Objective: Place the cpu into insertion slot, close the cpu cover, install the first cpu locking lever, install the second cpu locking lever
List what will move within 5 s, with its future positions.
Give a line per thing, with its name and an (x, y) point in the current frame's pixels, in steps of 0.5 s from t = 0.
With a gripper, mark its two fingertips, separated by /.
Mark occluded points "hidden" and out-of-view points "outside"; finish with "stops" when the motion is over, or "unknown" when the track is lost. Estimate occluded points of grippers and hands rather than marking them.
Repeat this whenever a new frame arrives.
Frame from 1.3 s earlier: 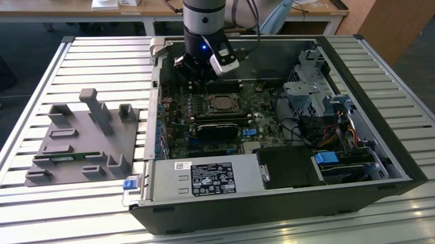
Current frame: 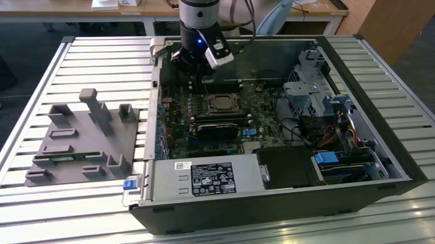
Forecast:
first metal CPU locking lever: (207, 89) (208, 89) (209, 89) (210, 89) (211, 89) (212, 89) (214, 89) (216, 89) stops
gripper: (199, 89)/(199, 89) (199, 87)/(199, 87) (199, 86)/(199, 86) (203, 86)/(203, 86) (209, 85)/(209, 85) (215, 85)/(215, 85) (215, 86)/(215, 86) (216, 88)/(216, 88) stops

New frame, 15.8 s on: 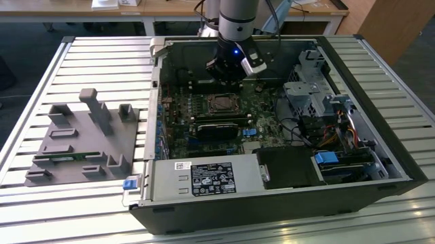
second metal CPU locking lever: (235, 104) (235, 104) (235, 104) (235, 104) (235, 104) (229, 105) (225, 106) stops

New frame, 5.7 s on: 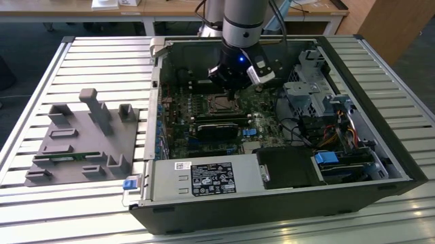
gripper: (230, 102)/(230, 102) (230, 103)/(230, 103) (231, 102)/(230, 102) (231, 105)/(231, 105) (231, 107)/(231, 107) (231, 109)/(231, 109) (231, 110)/(230, 110) (227, 111)/(227, 112) (224, 112)/(223, 112) stops

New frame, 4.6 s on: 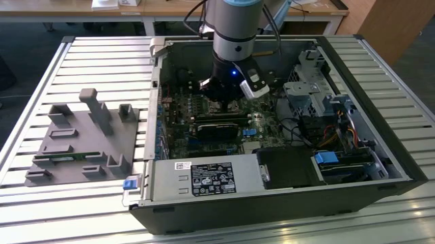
gripper: (223, 114)/(223, 114) (224, 115)/(223, 115) (222, 115)/(222, 115) (221, 115)/(220, 116) (220, 116)/(220, 116) (220, 117)/(219, 117) (219, 115)/(219, 115) (219, 117)/(218, 117) (216, 116)/(215, 116) (212, 117)/(212, 117) (212, 118)/(211, 118)

